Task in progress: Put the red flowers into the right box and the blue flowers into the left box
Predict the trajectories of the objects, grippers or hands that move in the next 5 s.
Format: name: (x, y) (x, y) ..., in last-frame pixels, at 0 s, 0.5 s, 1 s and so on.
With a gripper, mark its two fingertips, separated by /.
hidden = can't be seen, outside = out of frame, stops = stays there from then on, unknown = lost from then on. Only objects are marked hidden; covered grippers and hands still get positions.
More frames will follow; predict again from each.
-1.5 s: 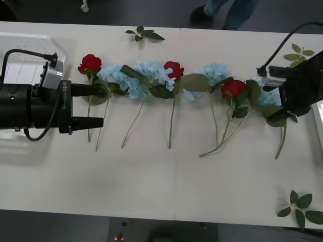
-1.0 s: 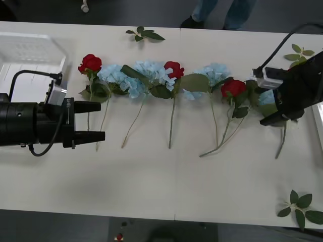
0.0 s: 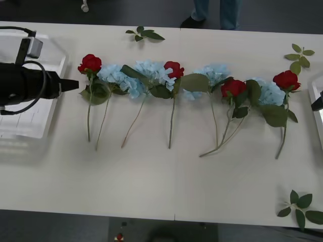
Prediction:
red rose: (91, 89) (91, 89) (91, 89) (91, 89) (91, 89) (91, 89) (89, 88) (84, 85) (75, 77) (57, 56) (66, 59)
blue hydrangea: (114, 91) (114, 91) (114, 91) (114, 91) (114, 91) (114, 91) (114, 91) (111, 92) (103, 94) (68, 88) (84, 88)
red rose: (286, 104) (286, 104) (286, 104) (286, 104) (286, 104) (286, 104) (286, 104) (285, 104) (283, 104) (286, 101) (316, 76)
robot's left gripper: (76, 84)/(54, 81) (80, 80)/(54, 79) (94, 83)/(69, 83) (99, 89)/(74, 86) (100, 87)/(75, 84) (98, 97)/(74, 92) (90, 94)/(85, 93) (87, 94)/(87, 94) (78, 85)/(77, 85) (53, 61)/(53, 61) (63, 63)/(63, 63)
robot's right gripper: (316, 108)/outside (304, 107)/outside (292, 108)/(320, 111) (279, 111)/(307, 114) (279, 116)/(306, 119) (279, 123)/(305, 125) (276, 117)/(301, 120) (270, 122)/(293, 124) (282, 122)/(284, 123) (288, 118)/(288, 118) outside

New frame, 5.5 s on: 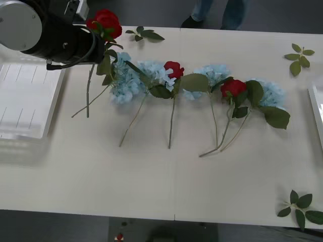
red rose: (101, 51) (123, 82) stops
blue hydrangea: (117, 82) (100, 95) (101, 97) (101, 97) (101, 97) (101, 97) (102, 95) (100, 90) (98, 83) (93, 72) (64, 50)
robot's left gripper: (100, 57)/(100, 57) (107, 62)/(86, 63) (105, 65)/(77, 64) (77, 81)/(48, 72) (92, 98)/(67, 90) (97, 101)/(72, 93) (102, 110)/(78, 100) (94, 107)/(85, 103) (90, 105)/(90, 105) (87, 89)/(86, 89) (60, 59)/(60, 59)
robot's right gripper: outside outside outside outside outside outside (285, 130)/(307, 115) (260, 130)/(280, 113) (242, 134)/(266, 127) (244, 120)/(267, 131) (247, 123)/(269, 137)

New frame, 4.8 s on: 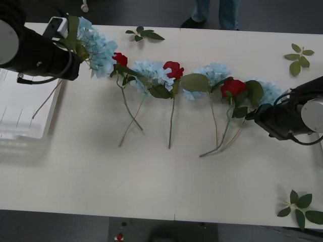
blue hydrangea: (85, 56) (33, 41) hidden (0, 63) (1, 58) (5, 64) (8, 72) stops
blue hydrangea: (262, 106) (262, 106) (262, 106) (261, 106) (259, 106) (277, 90) (295, 67) (274, 23) (214, 11) (165, 13) (136, 10)
robot's left gripper: (76, 71)/(76, 71) (25, 44)/(25, 44) outside outside outside outside outside outside (27, 50)/(4, 54) (93, 56)/(77, 57) (96, 65)/(92, 54)
robot's right gripper: (248, 118)/(268, 133) (240, 123)/(262, 138) (234, 120)/(254, 134) (234, 118)/(254, 132) (240, 121)/(243, 122) (249, 119)/(250, 120) (305, 96)/(306, 96) (271, 30)/(271, 30) (211, 28)/(211, 28) (149, 38)/(149, 38) (131, 41)/(131, 40)

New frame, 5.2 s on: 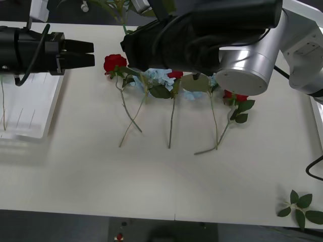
blue hydrangea: (128, 11) (125, 9) (125, 8) (125, 8) (125, 8) (125, 8) (124, 8) (104, 7) (79, 5) (17, 7) (0, 20)
robot's left gripper: (93, 59)/(93, 48) (80, 58)/(88, 47) (101, 66)/(107, 56) (133, 80)/(134, 71) (140, 79)/(140, 72) (140, 75)/(140, 75) (140, 75)/(140, 75) (139, 71)/(139, 71) (109, 65)/(109, 65) (40, 67)/(40, 67) outside
robot's right gripper: (124, 43)/(124, 43) (119, 37)/(119, 37) (119, 35)/(120, 35) (119, 35)/(120, 35) (119, 35)/(120, 35) (119, 35)/(120, 35) (111, 39)/(127, 32) (102, 42)/(134, 30) (133, 30)/(167, 24) (229, 73)/(266, 71) (248, 89)/(284, 88)

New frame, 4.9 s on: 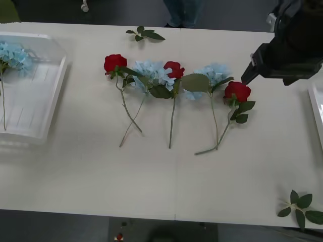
blue hydrangea: (0, 13) (0, 48) (0, 59) (11, 59) (28, 64) (35, 66) (38, 68) stops
red rose: (233, 110) (233, 110) (233, 110) (233, 110) (233, 111) (233, 111) (233, 111) (235, 105) (248, 91) (301, 50) hidden
robot's left gripper: outside outside outside outside outside outside outside (63, 57)/(42, 64) (111, 67)/(87, 73) (122, 75)/(97, 81) (126, 80)/(102, 86)
robot's right gripper: (246, 81)/(283, 82) (235, 112)/(267, 113) (216, 117)/(244, 124) (218, 118)/(245, 125) (214, 121)/(240, 128) (218, 125)/(245, 132) (223, 127)/(239, 131) (229, 130)/(229, 130) (247, 109)/(247, 110) (312, 70)/(313, 70) outside

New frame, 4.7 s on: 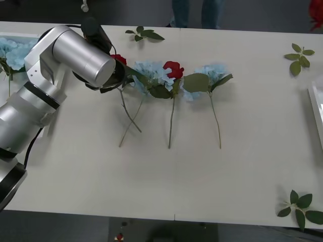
red rose: (121, 83) (120, 84) (119, 84) (119, 85) (119, 86) (118, 86) (114, 84) (89, 72) (70, 44) (79, 28) (99, 22)
robot's left gripper: (124, 76)/(101, 83) (126, 81)/(103, 87) (123, 87)/(101, 92) (128, 90)/(106, 94) (130, 95)/(111, 98) (121, 96)/(121, 96) (121, 97)/(121, 97) (87, 81)/(86, 81) (59, 54)/(58, 55) (80, 37)/(80, 37) (103, 22)/(103, 21)
robot's right gripper: outside outside outside outside outside outside outside (314, 45)/outside (289, 61)/(299, 58) (255, 72)/(261, 74) (203, 93)/(210, 98)

